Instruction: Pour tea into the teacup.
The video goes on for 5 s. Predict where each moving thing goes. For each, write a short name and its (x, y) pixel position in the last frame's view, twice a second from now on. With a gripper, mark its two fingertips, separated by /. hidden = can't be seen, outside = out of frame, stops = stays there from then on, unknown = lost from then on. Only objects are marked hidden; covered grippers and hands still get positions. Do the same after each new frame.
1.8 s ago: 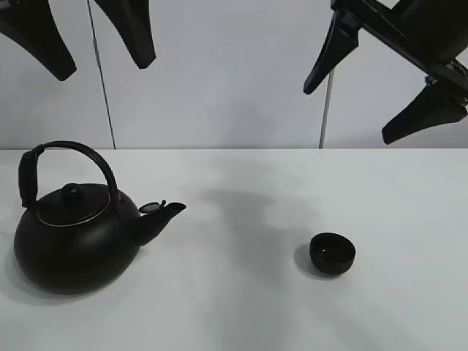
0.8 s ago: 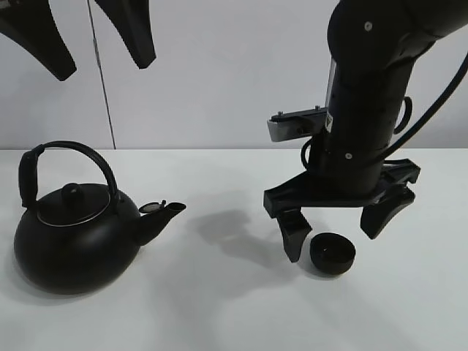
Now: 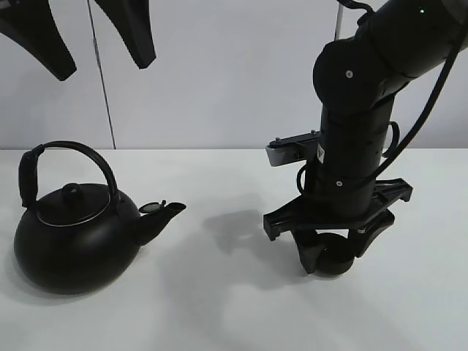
small black teacup: (333, 254) (308, 228) (276, 222) (251, 238) (253, 245) stops
right gripper: (309, 272)/(358, 255) (286, 243)/(332, 232) (254, 237)/(298, 227) (231, 256)/(274, 242) (234, 262)/(276, 247) (235, 261)/(277, 246) (233, 263)/(279, 247) (230, 245)/(287, 225) (242, 189)/(313, 173) (278, 103)/(358, 109) (289, 78)/(372, 92)

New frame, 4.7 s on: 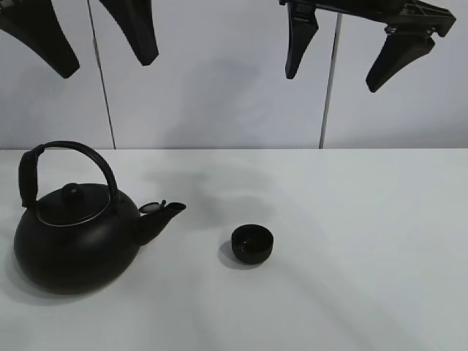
left gripper: (71, 73)/(151, 61) (71, 73)/(151, 61) (72, 72)/(151, 60) (76, 69)/(154, 57) (70, 48)/(145, 42) (72, 38)/(97, 36) (60, 101)/(55, 98) (53, 164)/(32, 158) (59, 182)/(24, 173) (55, 189)/(27, 179) (52, 187)/(28, 175)
right gripper: (290, 78)/(371, 91) (289, 78)/(372, 93) (289, 81)/(374, 97) (293, 90)/(377, 105) (285, 78)/(365, 95) (270, 52)/(346, 73) (263, 35)/(335, 58) (260, 28)/(331, 53) stops

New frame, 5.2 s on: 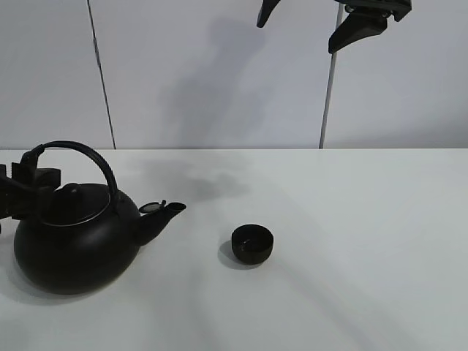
black teapot: (83, 230) (80, 230) (89, 220) (110, 184) (128, 173) (153, 169) (158, 170) (161, 179) (168, 178) stops
left gripper: (51, 186)/(28, 173) (55, 196)/(43, 174) (69, 191)/(56, 166) (93, 156)/(83, 132) (116, 142)/(107, 119) (145, 139)/(137, 116) (152, 139)/(143, 116) (156, 149)/(148, 124) (166, 149)/(157, 124) (172, 149)/(163, 123) (173, 150)/(165, 123)

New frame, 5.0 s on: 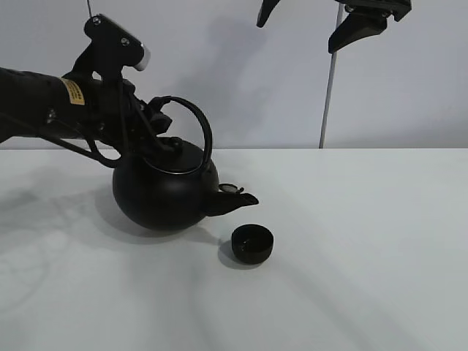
black teapot: (171, 179) (170, 181) (169, 182) (169, 182) (161, 185) (133, 195) (104, 204) (92, 217) (96, 233) (100, 242) (100, 242)
left gripper: (173, 150)/(165, 123) (173, 152)/(167, 124) (173, 153)/(167, 124) (173, 153)/(167, 124) (162, 156)/(155, 128) (127, 166)/(114, 139) (93, 176)/(74, 150) (78, 190)/(58, 163) (82, 208)/(63, 178) (88, 210)/(75, 178) (89, 193)/(65, 170)

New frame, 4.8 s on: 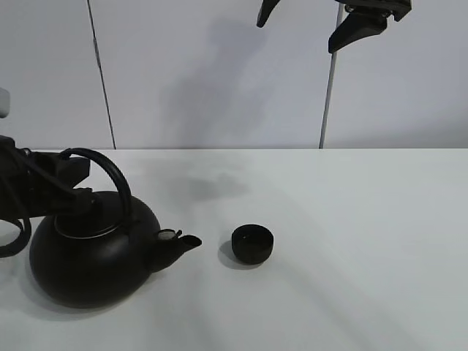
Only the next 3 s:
left gripper: (89, 200)/(82, 170) (89, 186)/(47, 170) (79, 174)/(19, 161) (78, 127)/(19, 120) (71, 37)/(57, 26) (57, 40)/(120, 18) (72, 73)/(153, 42)
right gripper: (260, 27)/(331, 52) (260, 27)/(331, 52) (260, 27)/(331, 52) (260, 27)/(331, 52) (260, 27)/(331, 52) (258, 27)/(329, 53) (259, 61)/(337, 90)

